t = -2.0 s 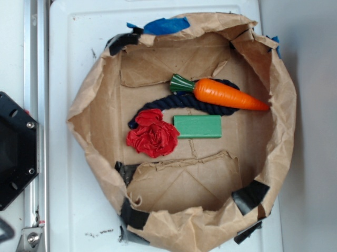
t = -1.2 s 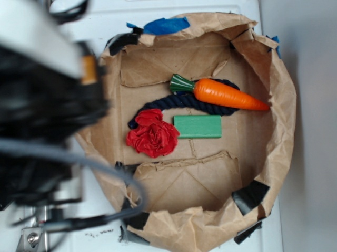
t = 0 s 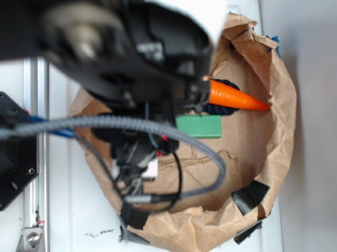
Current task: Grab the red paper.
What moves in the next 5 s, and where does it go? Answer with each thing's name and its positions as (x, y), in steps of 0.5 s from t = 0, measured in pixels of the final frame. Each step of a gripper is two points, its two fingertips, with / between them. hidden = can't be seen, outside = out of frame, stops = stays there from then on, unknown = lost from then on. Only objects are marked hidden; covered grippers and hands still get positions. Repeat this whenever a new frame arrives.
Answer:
crumpled red paper: (152, 134) (152, 134) (152, 134) (152, 135) (152, 135) (154, 137) (155, 134) (159, 134) (161, 132) (168, 130) (168, 131)
green rectangular block: (197, 127) (197, 127) (197, 127) (197, 127) (197, 127) (197, 127) (199, 127) (204, 127) (206, 127) (213, 126) (214, 126)
robot's right gripper: (147, 97)/(143, 171) (164, 100)/(158, 161) (165, 120)/(158, 172) (149, 125)/(141, 175) (143, 129)/(136, 177) (141, 129)/(136, 177) (155, 121)/(153, 168) (160, 117)/(159, 163) (162, 125)/(162, 151) (169, 128)/(169, 147) (166, 126)/(166, 140)

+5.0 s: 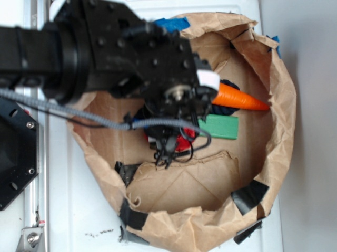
crumpled red paper: (168, 131) (166, 132) (165, 132) (165, 132) (165, 132) (165, 132) (165, 132) (163, 132) (159, 133) (158, 135) (162, 139)
robot's right gripper: (166, 126)/(166, 140) (165, 112)/(167, 127) (180, 109)/(182, 126) (179, 104)/(176, 145) (184, 100)/(173, 155) (191, 109)/(169, 159) (189, 120)/(161, 163) (147, 130)/(118, 171) (130, 139)/(101, 180) (110, 136)/(85, 181) (141, 101)/(122, 146)

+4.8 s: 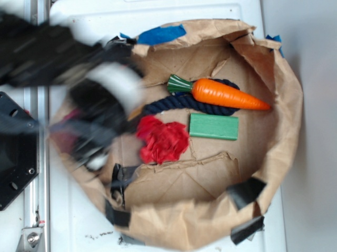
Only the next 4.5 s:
crumpled red paper: (163, 140) (161, 138) (161, 138) (161, 138) (161, 138) (160, 138) (157, 137) (156, 132) (154, 125) (152, 118)
robot's right gripper: (127, 117)/(105, 163) (141, 100)/(122, 145) (141, 100)/(122, 145) (145, 117)/(126, 162) (156, 118)/(140, 163) (159, 121)/(143, 165) (164, 124)/(149, 167) (162, 133)/(154, 159) (155, 137)/(149, 153) (156, 118)/(152, 134)

